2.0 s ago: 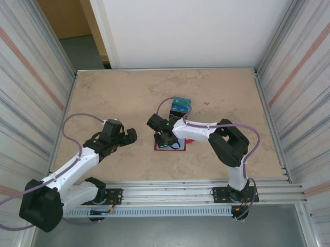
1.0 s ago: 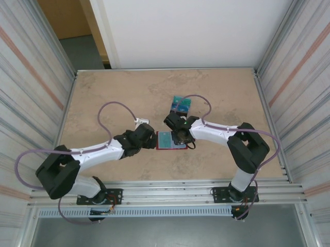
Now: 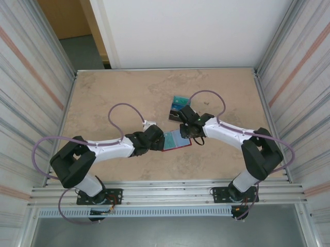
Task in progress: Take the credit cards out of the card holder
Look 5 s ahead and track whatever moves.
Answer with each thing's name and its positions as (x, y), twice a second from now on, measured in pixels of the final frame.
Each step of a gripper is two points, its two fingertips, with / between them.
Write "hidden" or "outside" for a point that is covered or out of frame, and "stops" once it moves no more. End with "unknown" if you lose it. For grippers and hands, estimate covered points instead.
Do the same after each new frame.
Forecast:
robot's right gripper: (183, 131)/(188, 131) (173, 132)/(177, 133) (170, 135)/(174, 135) stops

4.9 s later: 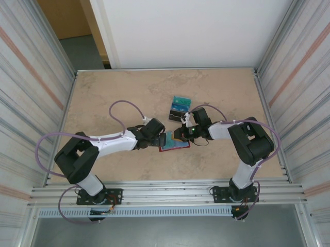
teal credit card: (169, 140) (170, 140) (171, 140) (172, 140) (172, 139) (174, 138) (176, 137) (179, 136) (180, 125) (181, 109) (182, 98)
robot's left gripper: (144, 136)/(162, 137) (145, 138)/(163, 139) (145, 137)/(162, 138) (147, 136)/(164, 138) (149, 134)/(166, 137) (149, 135)/(166, 137) (149, 135)/(166, 137) (148, 135)/(165, 137) (145, 134)/(163, 136) (144, 130)/(162, 132) (136, 131)/(155, 131)
robot's right gripper: (171, 136)/(172, 137) (172, 136)/(172, 136) (174, 136)/(174, 137) (175, 137)/(175, 137) (176, 137)/(176, 137) (173, 135)/(175, 136) (172, 135)/(173, 135) (176, 134)/(176, 134) (181, 119)/(181, 119) (182, 99)/(182, 99) (184, 95)/(185, 94)

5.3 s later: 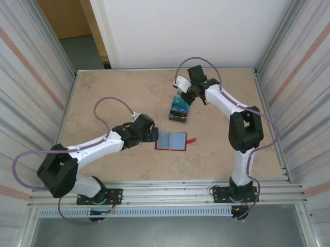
robot's left gripper: (135, 131)/(154, 131) (134, 130)/(153, 130) (134, 130)/(153, 130) (135, 131)/(153, 130) (132, 131)/(151, 130) (123, 134)/(141, 130) (116, 137)/(134, 131) stops
robot's right gripper: (183, 93)/(183, 93) (182, 95)/(182, 95) (181, 98)/(181, 98) (181, 98)/(183, 95) (179, 95)/(183, 90) (162, 119)/(177, 111) (156, 138)/(168, 132) (154, 141)/(166, 136) (156, 142)/(165, 138) (159, 142)/(165, 140) (162, 142)/(167, 140)

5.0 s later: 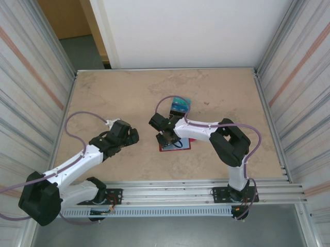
robot's left gripper: (115, 138)/(133, 132) (116, 138)/(134, 133) (117, 138)/(135, 133) (117, 138)/(135, 133) (121, 137)/(139, 133) (123, 136)/(141, 133) stops
robot's right gripper: (162, 142)/(168, 140) (159, 143)/(167, 140) (158, 144)/(166, 141) (159, 147)/(168, 143) (163, 144)/(166, 143) (167, 140)/(171, 139) (163, 141)/(169, 139) (164, 142)/(168, 141) (166, 141)/(169, 141) (171, 139)/(175, 138) (179, 137)/(184, 136)

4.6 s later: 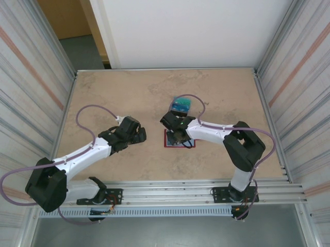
red card holder: (180, 138) (180, 138) (180, 138) (180, 138) (180, 138) (177, 140) (172, 143) stops
blue credit card: (172, 138) (172, 138) (172, 138) (172, 138) (172, 138) (170, 139) (165, 143) stops
robot's left gripper: (123, 135)/(141, 132) (123, 134)/(141, 131) (128, 134)/(146, 131) (130, 133)/(148, 131) (129, 133)/(148, 131) (129, 133)/(148, 131) (131, 136)/(149, 135) (138, 138)/(155, 139) (140, 139)/(158, 140) stops
robot's right gripper: (172, 139)/(177, 137) (181, 137)/(186, 136) (190, 139)/(194, 138) (185, 133)/(190, 133) (173, 136)/(177, 136) (170, 137)/(175, 137) (165, 142)/(170, 142) stops

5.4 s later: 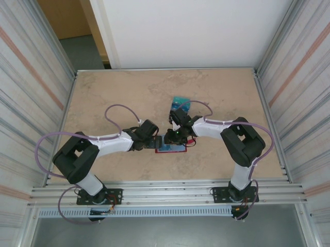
robot's right gripper: (164, 142)/(168, 142) (165, 141)/(168, 142) (166, 140)/(168, 141) (166, 138)/(168, 139) (167, 138)/(167, 138) (169, 138)/(170, 138) (170, 136)/(170, 137) (168, 138)/(170, 139) (169, 139)/(169, 140) (171, 138)/(171, 138) (172, 139)/(173, 139)

